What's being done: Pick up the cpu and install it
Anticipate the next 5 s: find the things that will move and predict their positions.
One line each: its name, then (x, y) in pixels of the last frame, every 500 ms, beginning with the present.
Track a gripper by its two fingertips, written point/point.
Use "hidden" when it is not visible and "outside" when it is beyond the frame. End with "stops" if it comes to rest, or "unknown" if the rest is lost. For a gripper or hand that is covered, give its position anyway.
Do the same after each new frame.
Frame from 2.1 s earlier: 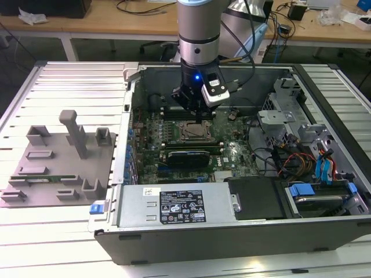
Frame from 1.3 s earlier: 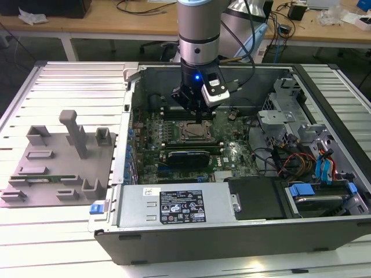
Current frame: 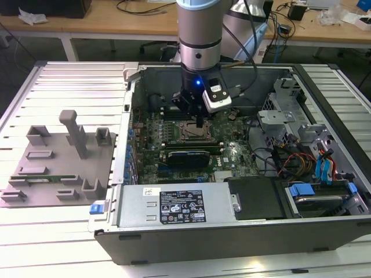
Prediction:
gripper: (200, 127)/(200, 127) (200, 130)/(200, 130) (200, 132)/(199, 132) (199, 134)/(199, 134) (198, 134)/(198, 134) (194, 135)/(193, 135) (188, 137)/(188, 137) (185, 139)/(185, 139) (185, 142)/(185, 142) (184, 141)/(184, 141) (183, 138)/(182, 138)

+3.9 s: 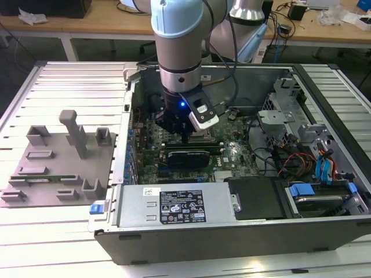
gripper: (185, 141)/(185, 141) (185, 142)/(184, 142) (183, 139)/(183, 139) (182, 138)/(182, 138) (182, 140)/(182, 140) (181, 140)/(181, 140) (180, 140)/(180, 140) stops

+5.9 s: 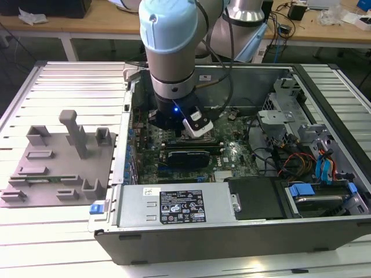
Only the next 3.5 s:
gripper: (178, 135)/(178, 135) (179, 137)/(179, 137) (190, 137)/(189, 137) (194, 136)/(193, 136) (194, 133)/(193, 133) (193, 130)/(193, 130) (194, 127)/(194, 127) (195, 126)/(195, 126)

